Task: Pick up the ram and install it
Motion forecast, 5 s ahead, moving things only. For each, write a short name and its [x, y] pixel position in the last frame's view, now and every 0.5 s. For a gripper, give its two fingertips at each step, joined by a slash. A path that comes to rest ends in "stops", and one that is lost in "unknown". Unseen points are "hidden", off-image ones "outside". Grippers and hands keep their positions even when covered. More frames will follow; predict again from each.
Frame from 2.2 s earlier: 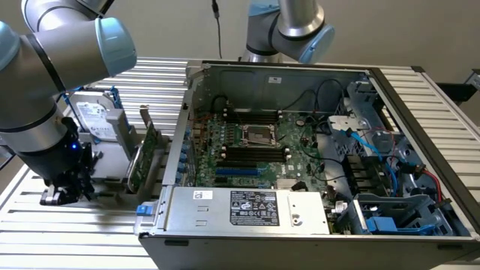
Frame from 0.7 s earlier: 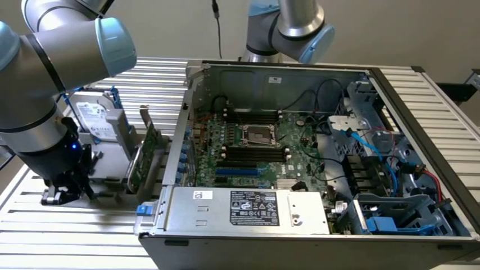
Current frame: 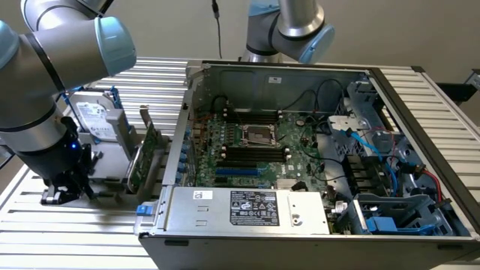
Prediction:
green RAM module: [82, 194] [80, 193] [77, 191] [72, 186] [69, 181] [70, 177] [71, 173] [73, 169] [76, 164] [79, 158] [83, 153]
gripper: [86, 196]/[85, 198] [85, 195]/[84, 196] [82, 192]/[81, 193] [79, 187]/[78, 189] [75, 182]/[74, 184] [75, 179]/[75, 180] [79, 174]/[78, 176] [81, 169]/[80, 171] [84, 164]/[83, 165] [86, 158]/[86, 160] [90, 153]/[89, 154]

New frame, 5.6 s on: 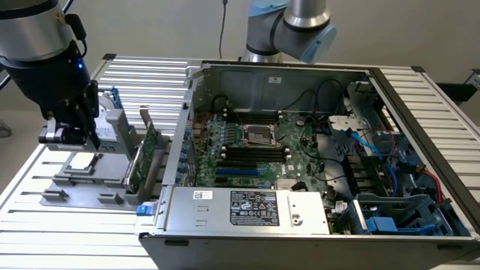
green RAM module: [88, 146] [91, 141] [95, 135] [99, 130] [103, 124] [111, 121] [121, 119] [130, 116] [140, 114] [153, 112] [166, 111]
gripper: [94, 145]/[93, 147] [98, 139]/[97, 141] [102, 133]/[102, 135] [107, 127]/[106, 128] [114, 122]/[114, 124] [122, 119]/[121, 121] [131, 116]/[130, 117] [142, 114]/[142, 115] [154, 112]/[154, 114] [166, 111]/[166, 113] [179, 110]/[179, 111]

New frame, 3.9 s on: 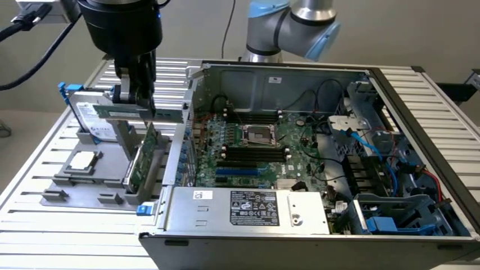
green RAM module: [138, 114] [150, 112] [163, 111] [176, 110] [189, 108] [201, 106] [215, 106] [226, 104] [232, 102] [239, 100] [245, 97]
gripper: [152, 112]/[151, 114] [164, 111]/[163, 113] [176, 110]/[176, 111] [189, 109]/[189, 110] [201, 107]/[201, 109] [213, 106]/[213, 107] [227, 104]/[227, 106] [239, 103]/[239, 105] [244, 101]/[244, 102] [248, 98]/[248, 99] [255, 95]/[256, 96]

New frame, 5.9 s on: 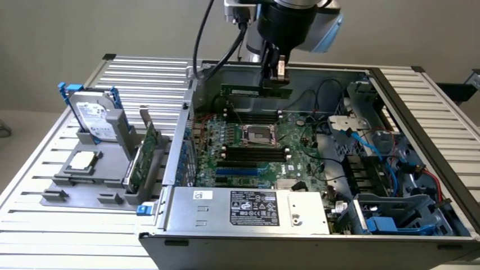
green RAM module: [257, 92] [259, 89] [262, 88] [265, 88] [267, 89] stops
gripper: [263, 90]/[264, 91] [265, 87]/[265, 89] [268, 85]/[268, 86] [272, 86]/[272, 88] [275, 88]/[275, 90] stops

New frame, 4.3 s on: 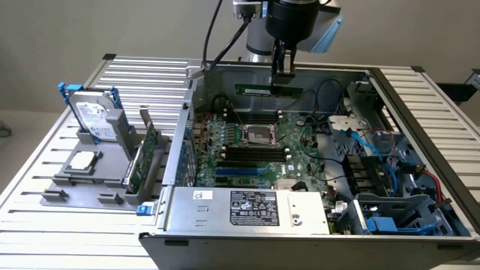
green RAM module: [269, 91] [269, 91] [269, 91] [268, 93] [267, 97] [267, 101] [266, 105] [265, 110] [263, 111] [262, 114] [261, 119]
gripper: [274, 90]/[275, 91] [274, 90]/[275, 91] [274, 90]/[275, 91] [274, 91]/[274, 93] [273, 95]/[274, 97] [273, 100]/[273, 101] [272, 105]/[272, 106] [271, 109]/[271, 110] [269, 110]/[270, 111] [268, 112]/[268, 113] [268, 118]/[268, 120]

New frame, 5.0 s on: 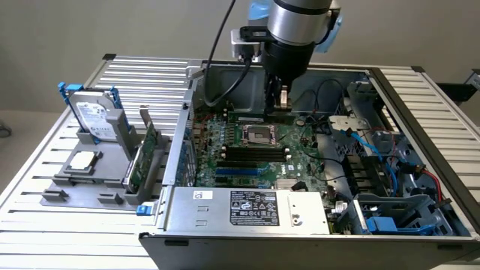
green RAM module: [261, 119] [260, 124] [259, 129] [258, 134] [257, 139] [257, 143] [256, 145] stops
gripper: [268, 118]/[268, 120] [268, 126]/[268, 127] [267, 131]/[268, 133] [265, 135]/[266, 136] [264, 138]/[264, 139] [264, 141]/[264, 142] [263, 142]/[264, 144] [263, 143]/[264, 144] [264, 144]/[264, 146] stops

